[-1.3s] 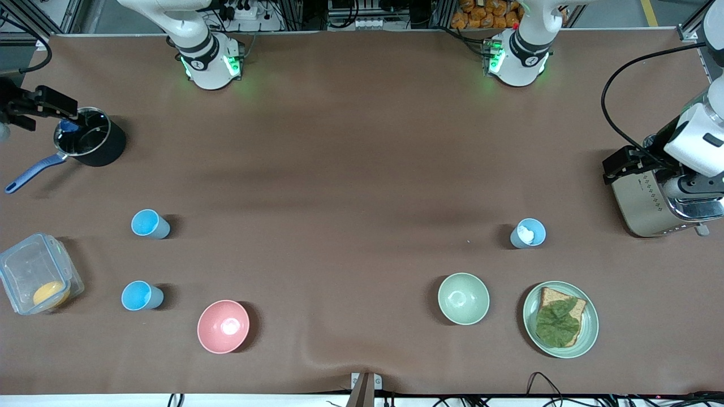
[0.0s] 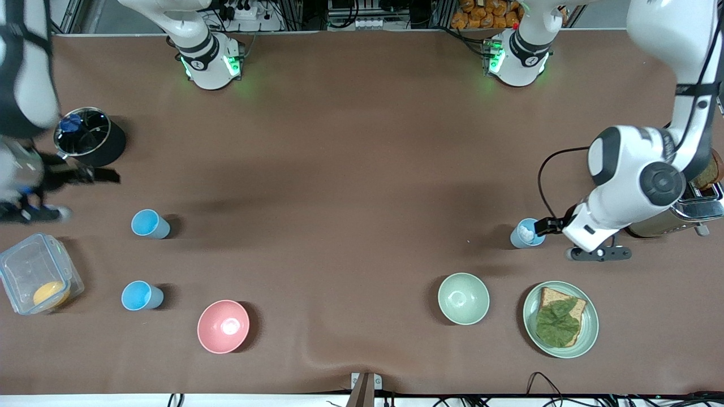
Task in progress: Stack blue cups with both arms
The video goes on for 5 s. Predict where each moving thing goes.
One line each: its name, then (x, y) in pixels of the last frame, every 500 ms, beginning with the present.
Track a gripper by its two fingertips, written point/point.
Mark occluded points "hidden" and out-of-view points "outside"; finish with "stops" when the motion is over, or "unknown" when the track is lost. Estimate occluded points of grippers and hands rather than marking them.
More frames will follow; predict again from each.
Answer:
blue cup: (149, 224) (150, 224) (154, 224) (158, 224) (167, 219) (207, 210) (282, 205) (350, 200) (360, 199) stops
blue cup with white contents: (527, 234) (527, 234) (518, 235) (418, 218) (373, 205) (360, 200) stops
left gripper: (120, 181)/(115, 173) (164, 224)/(162, 217) (182, 226)/(181, 218) (176, 225)/(175, 217) (181, 221)/(179, 213) (224, 214)/(222, 207) (302, 207)/(304, 199) (358, 203)/(361, 196) (368, 199)/(372, 190) stops
right gripper: (534, 225)/(537, 233) (525, 227)/(528, 235) (518, 229)/(523, 237) (413, 211)/(419, 219) (367, 201)/(373, 208) (365, 199)/(370, 208) (453, 205)/(458, 219) (548, 202)/(552, 218) (574, 184)/(580, 201) (590, 172)/(595, 189) (597, 165)/(602, 183)

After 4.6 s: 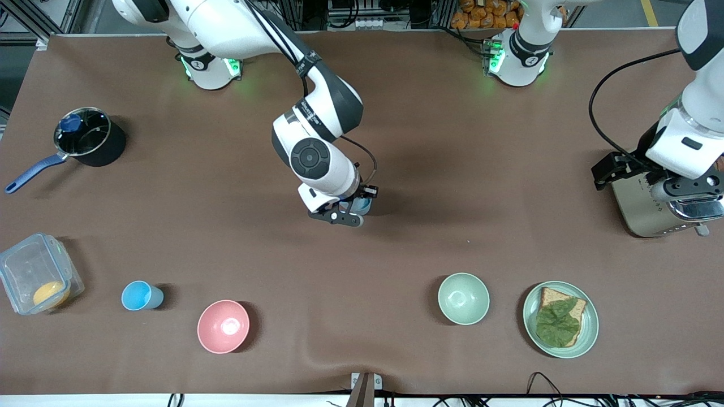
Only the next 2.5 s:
left gripper: (373, 197)/(378, 189) (373, 201)/(377, 192) (332, 206)/(335, 197) (219, 202)/(218, 193) (137, 164)/(134, 153) (90, 142)/(87, 131)
right gripper: (592, 171)/(597, 188) (598, 165)/(603, 182) (604, 159)/(608, 178) (609, 155)/(613, 174) (611, 145)/(614, 165) (612, 140)/(614, 159)

